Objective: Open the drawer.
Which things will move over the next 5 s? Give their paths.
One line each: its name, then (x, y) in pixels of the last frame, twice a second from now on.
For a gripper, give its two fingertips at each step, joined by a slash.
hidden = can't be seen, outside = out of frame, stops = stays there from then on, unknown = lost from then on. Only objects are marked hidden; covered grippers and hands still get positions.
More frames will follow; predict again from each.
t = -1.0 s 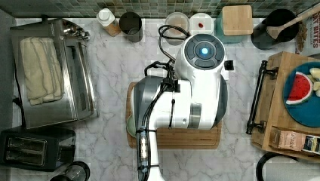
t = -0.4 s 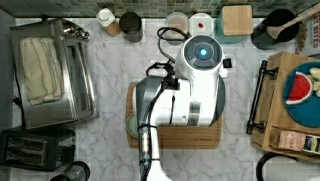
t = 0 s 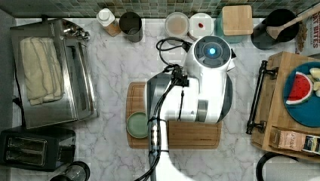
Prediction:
wooden drawer with black handle: (295, 105) (295, 105) (295, 105) (295, 105) (295, 105) (295, 105) (295, 105) (295, 105) (295, 105) (292, 105) (280, 102)
gripper: (205, 87)/(182, 78) (225, 85)/(202, 78) (255, 90)/(231, 82) (269, 95)/(246, 86) (271, 97)/(248, 90) (267, 94)/(245, 88) (262, 94)/(241, 88) (262, 92)/(241, 87) (260, 90)/(239, 85) (258, 92)/(238, 86) (246, 88)/(227, 80)

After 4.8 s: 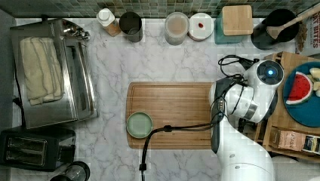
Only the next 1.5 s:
wooden drawer with black handle: (286, 103) (269, 100) (247, 95) (243, 94)
gripper: (252, 89)/(232, 83) (236, 87)/(217, 78) (213, 81)/(194, 74) (208, 80)/(189, 73)

